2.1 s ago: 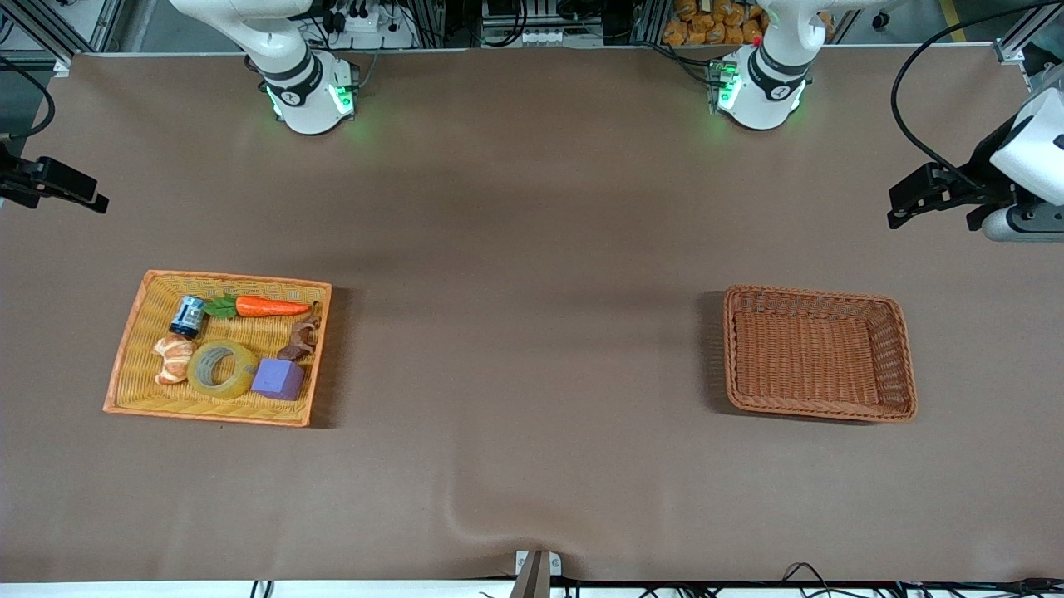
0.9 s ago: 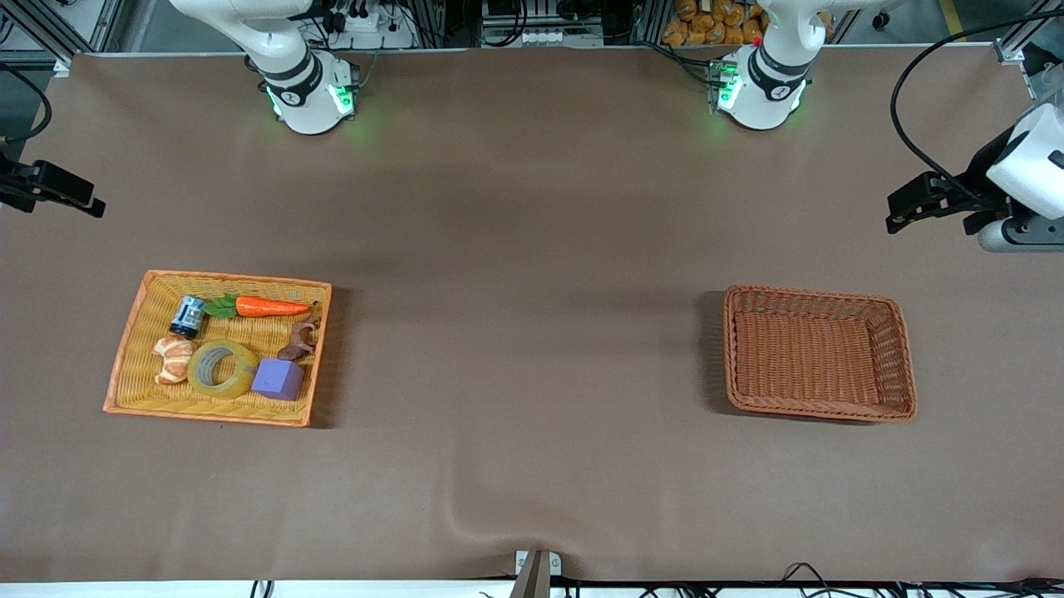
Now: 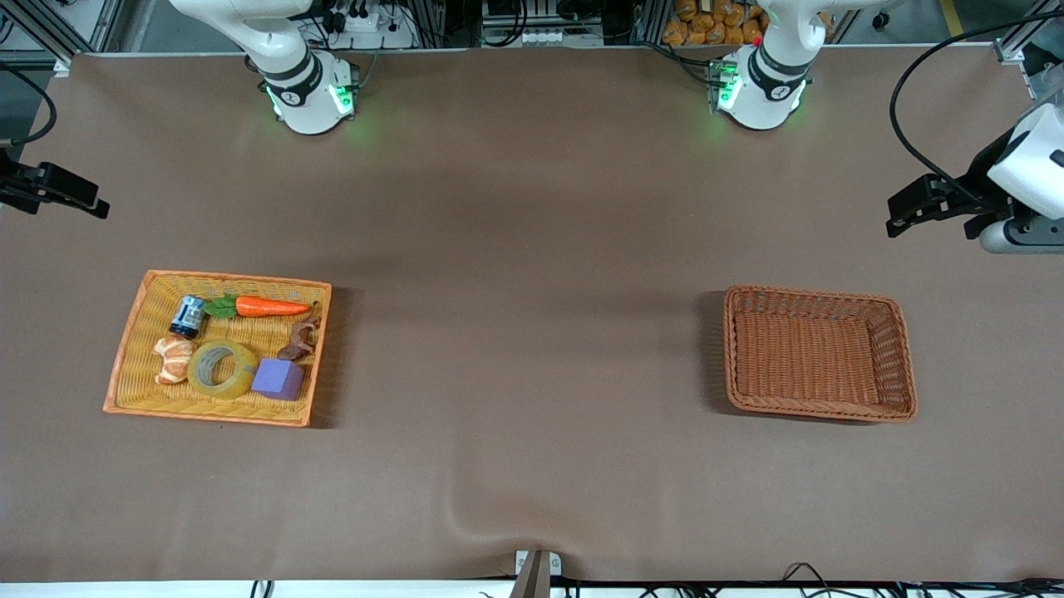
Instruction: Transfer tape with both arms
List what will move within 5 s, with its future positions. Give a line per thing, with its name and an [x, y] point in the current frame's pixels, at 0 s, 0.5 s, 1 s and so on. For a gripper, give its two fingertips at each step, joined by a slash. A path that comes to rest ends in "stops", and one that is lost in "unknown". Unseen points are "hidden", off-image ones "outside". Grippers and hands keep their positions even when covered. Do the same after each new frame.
yellow tape roll: [221, 369] [221, 369] [221, 369] [221, 369] [214, 367] [221, 359] [366, 342] [435, 322] [505, 302] [545, 291] [545, 291]
robot's left gripper: [892, 232]/[963, 233] [890, 232]/[961, 233] [891, 232]/[962, 233] [888, 227]/[960, 229] [891, 224]/[963, 225] [893, 223]/[965, 224] [898, 224]/[969, 224] [894, 228]/[964, 228] [892, 235]/[961, 235] [886, 242]/[953, 241] [850, 247]/[913, 241]
robot's right gripper: [40, 208]/[105, 212] [121, 257]/[181, 254] [206, 340]/[254, 323] [214, 362]/[255, 339] [231, 359]/[245, 350] [199, 345]/[209, 338] [411, 322]/[422, 317] [560, 289]/[570, 289] [528, 297]/[564, 300] [378, 308]/[434, 315] [219, 309]/[278, 305]

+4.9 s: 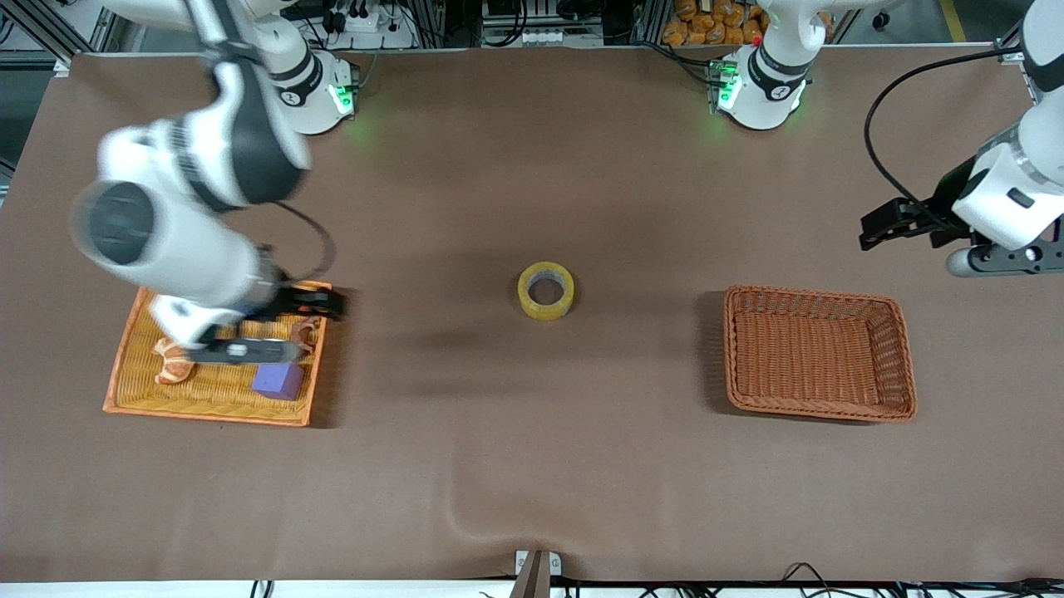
yellow tape roll: [545, 291] [545, 291] [545, 291] [545, 291] [545, 291] [545, 291] [545, 291] [545, 291] [545, 291] [573, 308] [621, 339]
robot's left gripper: [863, 245]/[927, 242] [812, 252]/[870, 238] [766, 253]/[818, 231] [704, 257]/[753, 234] [621, 261]/[665, 238] [577, 270]/[618, 246] [558, 285]/[597, 264] [555, 286]/[592, 265] [547, 282]/[583, 264] [559, 281]/[570, 276] [595, 322]/[604, 317]
robot's right gripper: [274, 315]/[331, 314] [117, 253]/[183, 245] [36, 212]/[103, 212] [19, 195]/[85, 197] [24, 195]/[90, 198] [32, 200]/[98, 202] [34, 203]/[100, 204] [31, 206]/[98, 207] [42, 211]/[109, 210] [45, 213]/[112, 213] [33, 212]/[101, 212]

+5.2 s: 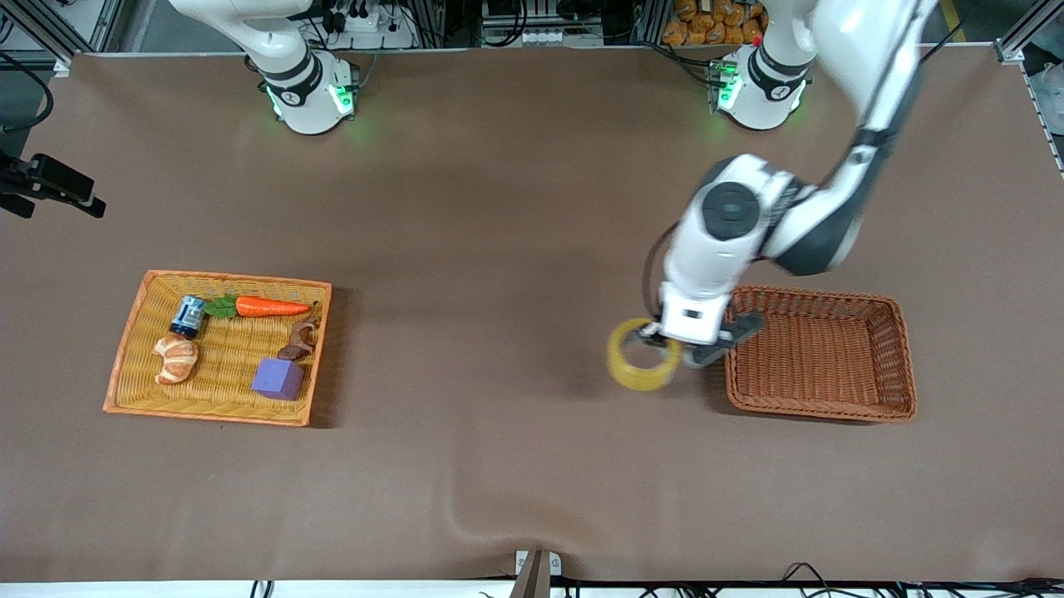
yellow tape roll: [643, 354] [710, 346] [777, 337] [813, 341] [806, 352] stops
robot's left gripper: [658, 341]/[668, 336] [790, 337]/[801, 333] [844, 319]/[855, 316] [832, 338]/[841, 336] [830, 355]/[850, 351] [867, 372]/[916, 362] [911, 346]/[974, 334] [913, 316]/[979, 304] [910, 298]/[979, 287] [908, 261]/[979, 259] [913, 228]/[985, 228]

